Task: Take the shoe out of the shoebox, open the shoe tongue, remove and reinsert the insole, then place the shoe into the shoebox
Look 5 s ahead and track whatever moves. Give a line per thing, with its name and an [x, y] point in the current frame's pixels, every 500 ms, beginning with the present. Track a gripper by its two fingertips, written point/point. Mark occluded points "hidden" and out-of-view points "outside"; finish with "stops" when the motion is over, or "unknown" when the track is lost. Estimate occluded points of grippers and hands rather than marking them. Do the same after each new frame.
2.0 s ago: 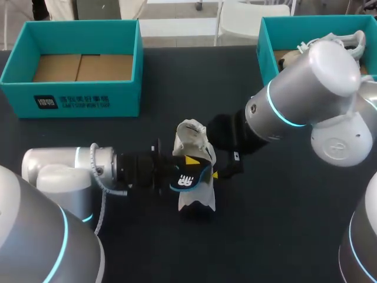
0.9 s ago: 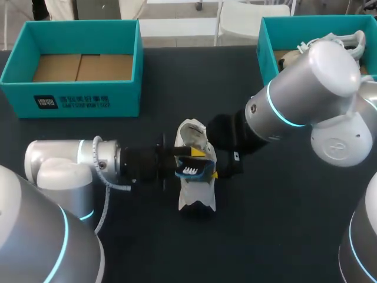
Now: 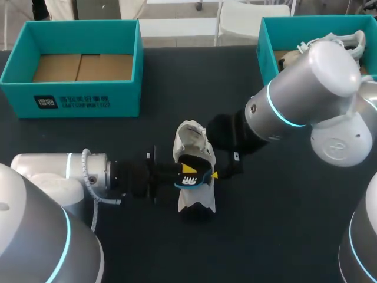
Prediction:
black insole with blue edge: [193, 167] [193, 159] stops
robot's left gripper: [195, 175]/[195, 177] [196, 167]/[196, 169] [197, 162]/[197, 170] [195, 173]/[195, 174] [194, 170]/[194, 171] [195, 168]/[194, 175] [197, 173]/[196, 174] [194, 169]/[193, 173] [196, 167]/[195, 175] [195, 174]/[195, 176] [198, 161]/[196, 176]

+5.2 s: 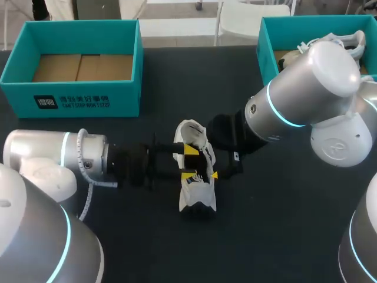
robot's left gripper: [198, 157]/[196, 173] [195, 148]/[190, 167] [200, 121]/[185, 146] [206, 117]/[178, 141] [207, 120]/[176, 139] [202, 130]/[169, 140] [194, 144]/[176, 145] [186, 146]/[186, 146] [187, 167]/[186, 167] [194, 176]/[194, 176] [198, 181]/[198, 182]
robot's right gripper: [214, 177]/[211, 147] [214, 177]/[211, 147] [216, 175]/[215, 144] [243, 169]/[240, 139] [273, 147]/[270, 116] [300, 122]/[295, 91] [303, 121]/[298, 90] stops

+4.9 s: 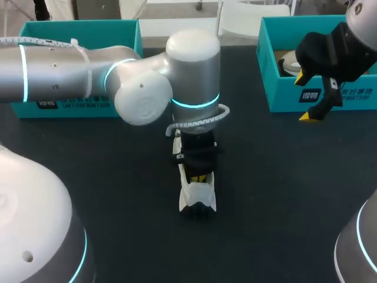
robot's left gripper: [197, 183]/[197, 183] [189, 181]/[189, 181] [196, 187]/[195, 187] [196, 186]/[195, 186] [191, 188]/[190, 188] [196, 188]/[196, 188] [196, 181]/[195, 182] [193, 164]/[192, 164] [205, 165]/[183, 167] [208, 165]/[177, 166] [209, 145]/[177, 146]

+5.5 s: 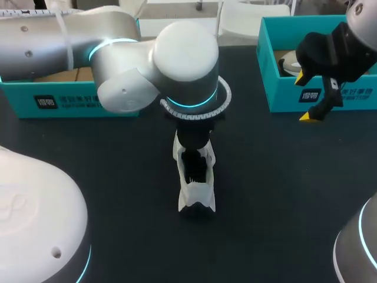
robot's left gripper: [205, 131]/[187, 131] [197, 138]/[189, 138] [196, 151]/[188, 152] [195, 155]/[188, 155] [198, 157]/[183, 162] [205, 151]/[174, 162] [196, 160]/[175, 183] [192, 168]/[185, 200] [199, 180]/[199, 212] [199, 186]/[198, 217] [197, 195]/[197, 218]

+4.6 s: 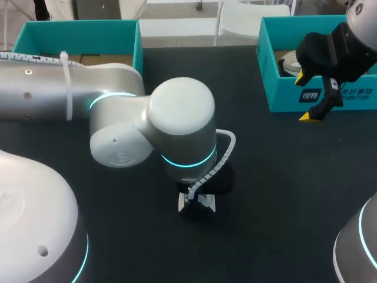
white sneaker: [195, 167] [195, 167] [189, 154] [182, 140] [172, 109] [164, 97] [131, 73] [78, 52] [53, 41] [29, 30] [25, 25]
robot's left gripper: [198, 187]/[197, 218] [198, 198]/[197, 217] [197, 209]/[197, 214] [184, 184]/[184, 189] [169, 147]/[168, 151] [165, 141]/[164, 146] [119, 109]/[116, 113] [58, 83]/[54, 87] [12, 64]/[8, 67] outside outside

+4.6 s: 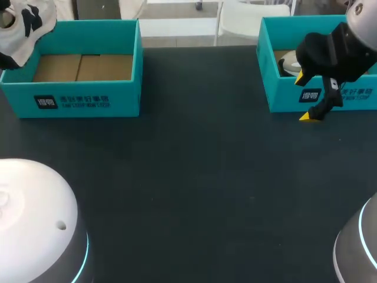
white sneaker: [24, 28] [25, 24] [26, 20] [27, 17] [32, 20] [42, 25] [51, 37] [51, 37] [62, 46] [70, 57] [75, 73]
robot's left gripper: outside [1, 59]/outside [5, 47]/[1, 50] [7, 44]/[3, 47] outside outside outside outside [12, 48]/[6, 47] [23, 59]/[17, 58] [28, 75]/[22, 74]

